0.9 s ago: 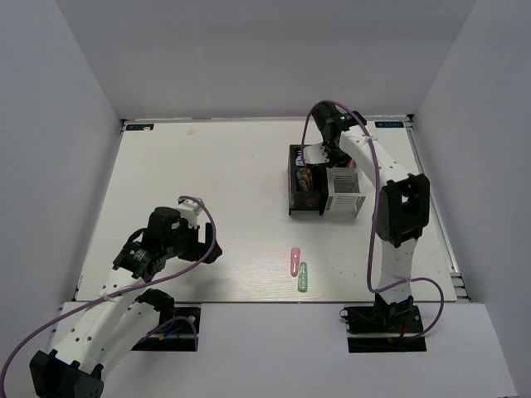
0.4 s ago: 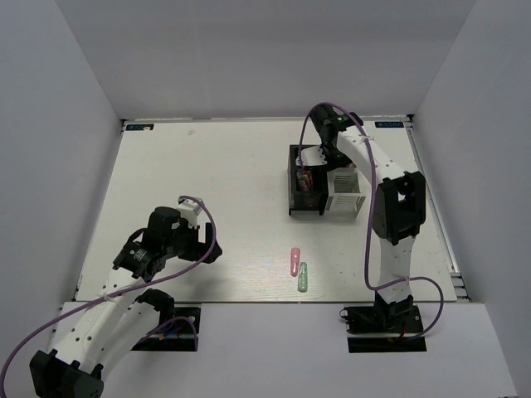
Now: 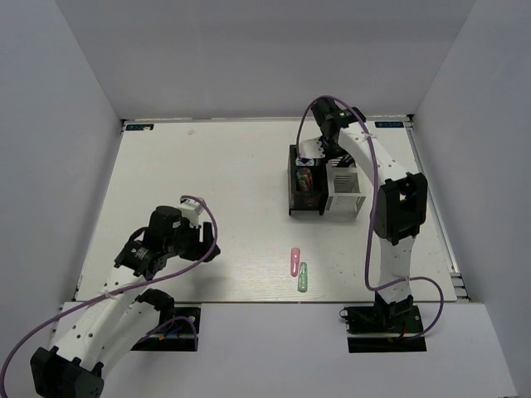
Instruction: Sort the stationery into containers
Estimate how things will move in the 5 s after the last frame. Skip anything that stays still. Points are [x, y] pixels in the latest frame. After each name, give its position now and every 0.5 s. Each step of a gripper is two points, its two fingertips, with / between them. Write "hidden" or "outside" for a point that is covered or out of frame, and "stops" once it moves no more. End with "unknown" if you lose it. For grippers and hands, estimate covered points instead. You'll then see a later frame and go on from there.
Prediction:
pink translucent stationery piece: [295, 261] [295, 261] [295, 261] [295, 261] [295, 261] [295, 261] [306, 235] [331, 196] hidden hidden hidden
robot's left gripper: [203, 246]/[219, 250] [249, 243]/[264, 253] [287, 242]/[302, 248] [288, 247]/[302, 249] [286, 253]/[301, 255] [291, 255]/[299, 256] [308, 223]/[316, 226] [347, 168]/[355, 171] [353, 163]/[360, 166] [350, 164]/[357, 167] [342, 169]/[355, 174]
robot's right gripper: [351, 150]/[351, 148] [333, 191]/[350, 174] [335, 222]/[341, 219] [341, 222]/[346, 221] [343, 222]/[349, 222] [342, 222]/[353, 221] [343, 230]/[354, 228] [349, 239]/[349, 239] [352, 238]/[352, 238] [350, 239]/[355, 237] [348, 239]/[355, 236]

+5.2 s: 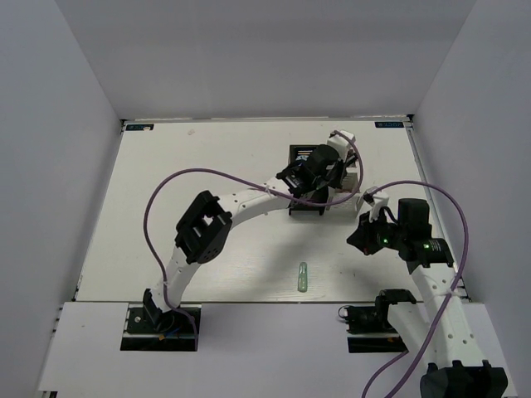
green translucent stationery piece: [303, 277] [303, 277] [303, 277] [308, 278] [308, 277] [309, 276] [312, 260] hidden hidden hidden hidden
robot's left gripper: [346, 172]/[346, 172] [246, 184]/[266, 193] [181, 240]/[207, 244] [179, 245]/[205, 250] [176, 248]/[202, 253] [174, 249]/[200, 253] [174, 250]/[200, 254] [174, 250]/[200, 255] [174, 250]/[200, 255] [175, 250]/[201, 255] [194, 251]/[194, 251]
robot's right gripper: [347, 239]/[347, 239] [322, 251]/[322, 251] [302, 271]/[315, 264] [296, 279]/[309, 272] [300, 278]/[311, 272] [307, 275]/[312, 272] [305, 257]/[310, 252] [326, 180]/[332, 176] [346, 165]/[353, 163] [338, 171]/[345, 170] [331, 174]/[347, 169]

